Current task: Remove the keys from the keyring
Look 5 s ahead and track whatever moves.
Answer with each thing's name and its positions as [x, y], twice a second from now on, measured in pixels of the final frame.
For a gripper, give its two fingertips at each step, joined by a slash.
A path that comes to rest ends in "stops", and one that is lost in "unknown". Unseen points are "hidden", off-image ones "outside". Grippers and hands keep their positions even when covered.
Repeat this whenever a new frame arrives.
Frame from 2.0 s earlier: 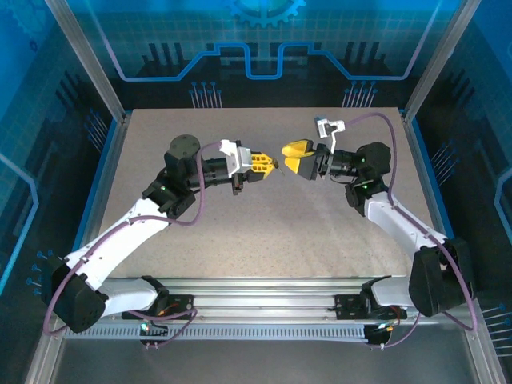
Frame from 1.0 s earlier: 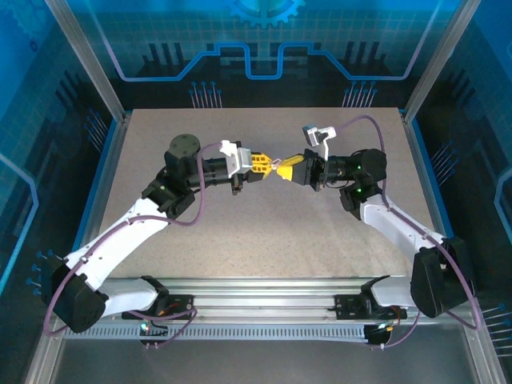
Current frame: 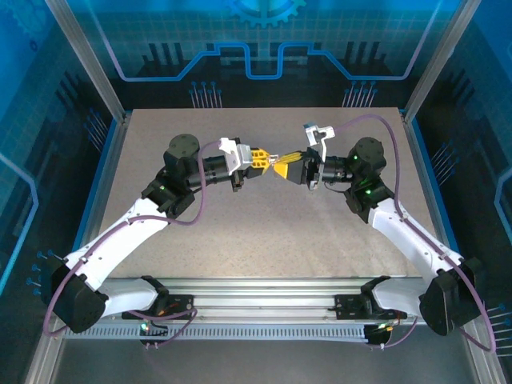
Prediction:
robot's left gripper: [271, 158]/[272, 159] [273, 156]/[273, 157] [272, 155]/[273, 156] [276, 161]/[277, 162] [277, 164]/[277, 165] [277, 165]/[277, 166] [277, 162]/[277, 163] [279, 164]/[279, 165] [280, 166]/[281, 167] [281, 163]/[281, 164] [281, 168]/[281, 169]
robot's right gripper: [276, 167]/[275, 165] [275, 161]/[275, 160] [275, 160]/[275, 160] [281, 166]/[281, 165] [283, 166]/[283, 166] [280, 167]/[282, 165] [282, 163]/[283, 162] [285, 165]/[285, 165] [286, 166]/[286, 166] [283, 163]/[283, 162] [284, 170]/[284, 169]

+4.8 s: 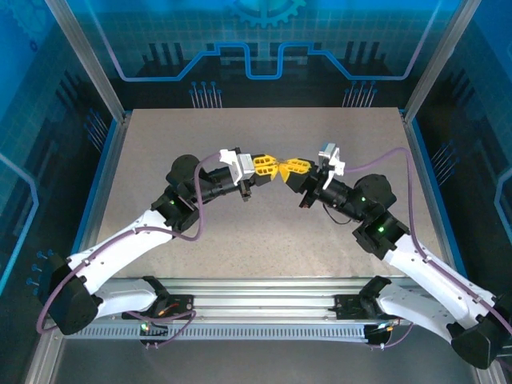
keyring with keys and green tag: [279, 162] [278, 166] [271, 162] [267, 171] [263, 178] [262, 180] [261, 178] stops
robot's left gripper: [279, 164]/[280, 165] [279, 168]/[279, 169] [273, 163]/[274, 165] [266, 173]/[271, 187] [261, 171]/[269, 188] [266, 174]/[271, 187] [268, 175]/[270, 182] [270, 171]/[274, 185] [271, 169]/[275, 185] [260, 177]/[264, 190] [266, 173]/[269, 184]
robot's right gripper: [283, 164]/[283, 164] [282, 170]/[282, 170] [275, 164]/[276, 163] [269, 171]/[269, 170] [268, 177]/[268, 177] [266, 180]/[266, 179] [266, 177]/[267, 177] stops

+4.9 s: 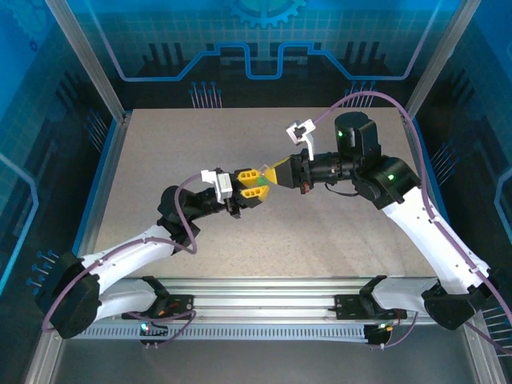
keyring with keys and green tag: [262, 176] [263, 175] [263, 175] [265, 173] [266, 171] [267, 169] [269, 170] [273, 175] stops
robot's left gripper: [266, 176]/[269, 185] [269, 172]/[269, 173] [266, 161]/[272, 175] [271, 164]/[277, 180] [274, 167]/[278, 178] [278, 169]/[279, 170] [277, 169]/[278, 170] [278, 173]/[278, 174] [278, 173]/[279, 174] [279, 170]/[279, 171] [282, 170]/[282, 171]
robot's right gripper: [267, 174]/[267, 174] [268, 175]/[268, 175] [268, 175]/[268, 175] [269, 172]/[270, 172] [271, 170]/[271, 170] [273, 168]/[273, 168] [277, 170]/[278, 170] [282, 180]/[282, 180] stops

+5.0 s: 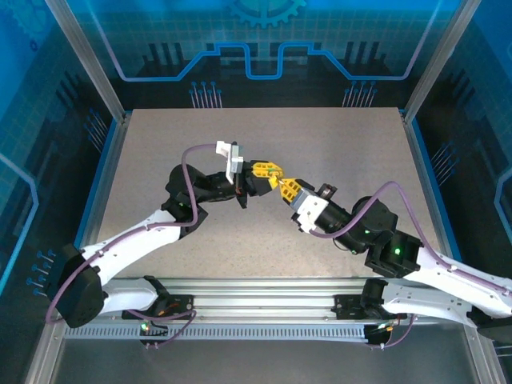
keyring with keys and green tag: [274, 175] [272, 172] [273, 174] [273, 175] [276, 172] [276, 179] [273, 195] [270, 201] [270, 202] [271, 199] [270, 192]
robot's left gripper: [282, 170]/[282, 171] [281, 167]/[281, 168] [279, 170]/[279, 171] [281, 175]/[280, 176] [286, 176]/[286, 177] [284, 178]/[284, 179] [284, 203]/[284, 204] [285, 209]/[285, 210] [281, 202]/[281, 203] [280, 199]/[280, 200] [275, 192]/[275, 193]
robot's right gripper: [281, 183]/[281, 183] [278, 180]/[278, 179] [276, 183]/[277, 182] [277, 186]/[277, 186] [278, 182]/[278, 181] [279, 183]/[279, 183] [274, 194]/[274, 193] [274, 201]/[274, 201] [275, 203]/[276, 202] [277, 201]/[277, 200] [280, 196]/[281, 196]

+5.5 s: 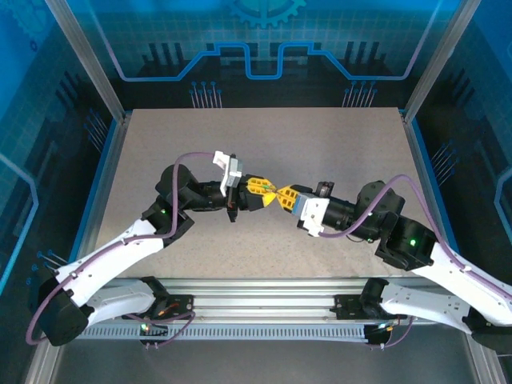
keyring with keys and green tag: [270, 189] [270, 186] [268, 183] [258, 184] [267, 172] stops
robot's left gripper: [277, 190]/[277, 191] [280, 188]/[280, 189] [275, 173]/[279, 188] [268, 184]/[274, 209] [253, 184]/[262, 214] [234, 140]/[243, 153] [256, 151]/[258, 153] [264, 162]/[264, 162] [265, 162]/[265, 162] stops
robot's right gripper: [277, 194]/[278, 193] [275, 192]/[275, 191] [275, 188]/[275, 187] [266, 182]/[266, 181] [274, 172]/[274, 172] [275, 167]/[275, 166] [275, 167]/[275, 166] [274, 166]/[274, 165] [273, 165]/[273, 164] [275, 163]/[275, 162] [271, 165]/[271, 164]

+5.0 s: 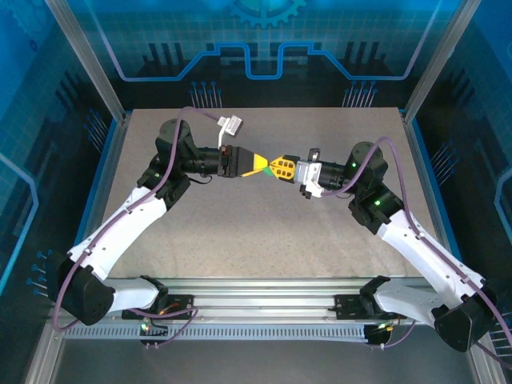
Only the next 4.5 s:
keyring with keys and green tag: [267, 169] [258, 170] [256, 168] [251, 166] [246, 164] [247, 165] [245, 165] [246, 166] [255, 170] [260, 172]
robot's left gripper: [267, 164]/[267, 163] [268, 163]/[267, 162] [266, 160]/[266, 160] [260, 154]/[259, 155] [255, 152]/[254, 152] [251, 151]/[251, 152] [250, 153]/[250, 153] [244, 151]/[244, 151] [231, 150]/[232, 154] [243, 152]/[245, 160]
robot's right gripper: [271, 165]/[271, 164] [270, 166]/[270, 165] [269, 164]/[269, 163] [261, 162]/[261, 161] [257, 160]/[257, 159] [257, 160]/[257, 159] [256, 163]/[256, 162] [250, 162]/[250, 161] [256, 170]/[256, 169] [275, 166]/[275, 165]

